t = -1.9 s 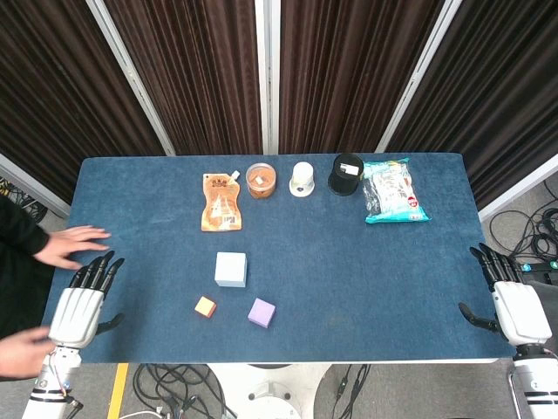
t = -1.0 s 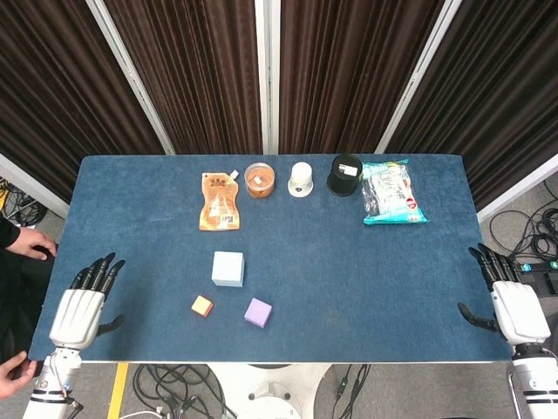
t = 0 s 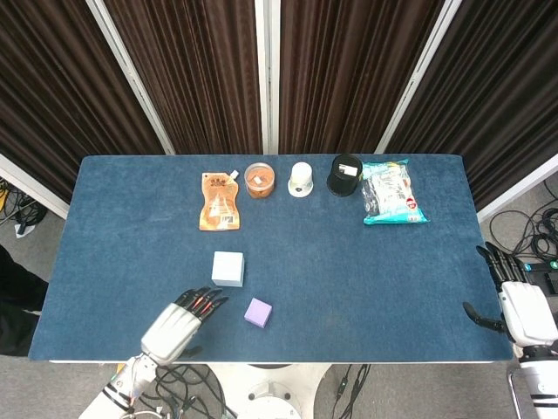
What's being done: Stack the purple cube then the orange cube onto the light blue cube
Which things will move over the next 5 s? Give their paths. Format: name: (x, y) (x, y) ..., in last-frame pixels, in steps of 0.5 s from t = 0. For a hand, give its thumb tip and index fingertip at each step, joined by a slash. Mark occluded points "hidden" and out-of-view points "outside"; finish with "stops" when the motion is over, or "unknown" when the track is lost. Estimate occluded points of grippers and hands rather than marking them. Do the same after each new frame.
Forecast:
purple cube: (258, 312) (258, 312) (258, 312) (258, 312) (258, 313) (259, 314) (262, 315) (242, 271) (229, 266) stops
left robot hand: (201, 348)/(228, 298) (237, 332)/(264, 315) (248, 328)/(278, 309) (255, 326)/(286, 305) (254, 326)/(284, 305) (250, 326)/(281, 303) (251, 326)/(283, 301) (231, 285)/(259, 251) (222, 279)/(246, 249) (226, 280)/(248, 252) (221, 278)/(244, 250)
right robot hand: (464, 303)/(476, 246) (472, 299)/(487, 244) (475, 300)/(492, 243) (477, 301)/(495, 243) (476, 301)/(494, 243) (476, 300)/(493, 243) (476, 300)/(493, 244) (473, 301)/(488, 244) (468, 301)/(483, 244) stops

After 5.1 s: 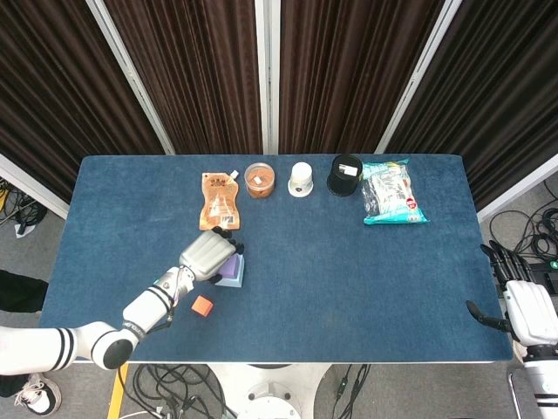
left robot hand: (221, 278)/(243, 250) (223, 278)/(243, 250) (221, 282)/(254, 241) (173, 286)/(198, 238) (141, 310)/(160, 265) (166, 324)/(194, 293) (192, 331)/(222, 315) (205, 325)/(235, 316) (201, 320)/(230, 308) (199, 317)/(228, 305) (199, 317)/(227, 305)

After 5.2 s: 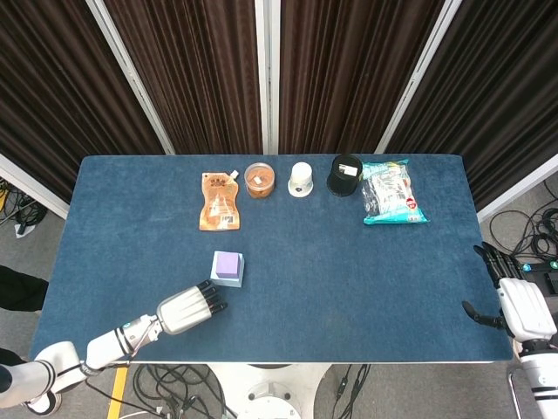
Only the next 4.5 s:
orange cube: hidden hidden (160, 288) (175, 258) (190, 244) hidden hidden hidden (227, 261) (227, 261)
left robot hand: (199, 317)/(227, 305) (194, 315)/(223, 303) (155, 299)/(180, 280) (173, 268)/(191, 244) (198, 259)/(218, 234) (216, 266)/(237, 243) (225, 271)/(248, 247) (228, 272)/(252, 248) (225, 274)/(252, 237) (155, 261)/(173, 220)

